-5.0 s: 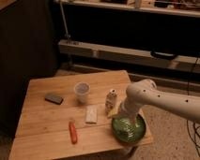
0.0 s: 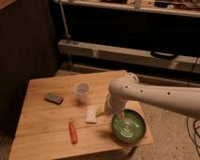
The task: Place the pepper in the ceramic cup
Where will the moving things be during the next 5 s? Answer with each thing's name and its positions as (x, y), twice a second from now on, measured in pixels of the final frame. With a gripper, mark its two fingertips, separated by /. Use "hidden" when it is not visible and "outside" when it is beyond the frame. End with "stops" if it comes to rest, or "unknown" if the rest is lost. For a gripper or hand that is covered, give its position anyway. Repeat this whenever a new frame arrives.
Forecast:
robot's right gripper: (118, 120)/(95, 117) (114, 119)/(91, 118) (109, 118)/(86, 119) (104, 118)/(81, 120) (101, 118)/(78, 121) (100, 118)/(77, 121) (98, 118)/(75, 121) (97, 118)/(73, 122) (95, 119)/(72, 123) (94, 120)/(71, 124) (92, 121)/(69, 126)

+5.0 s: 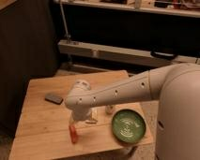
robot's right gripper: (92, 121)/(69, 126) (92, 123)/(69, 128) (91, 124)/(68, 129) (90, 125)/(68, 131) (90, 126)/(68, 131) (89, 128)/(67, 132) (88, 130)/(69, 133) (82, 131)/(76, 132) (81, 130)/(78, 131) (82, 127)/(69, 130) (79, 125)/(57, 131)

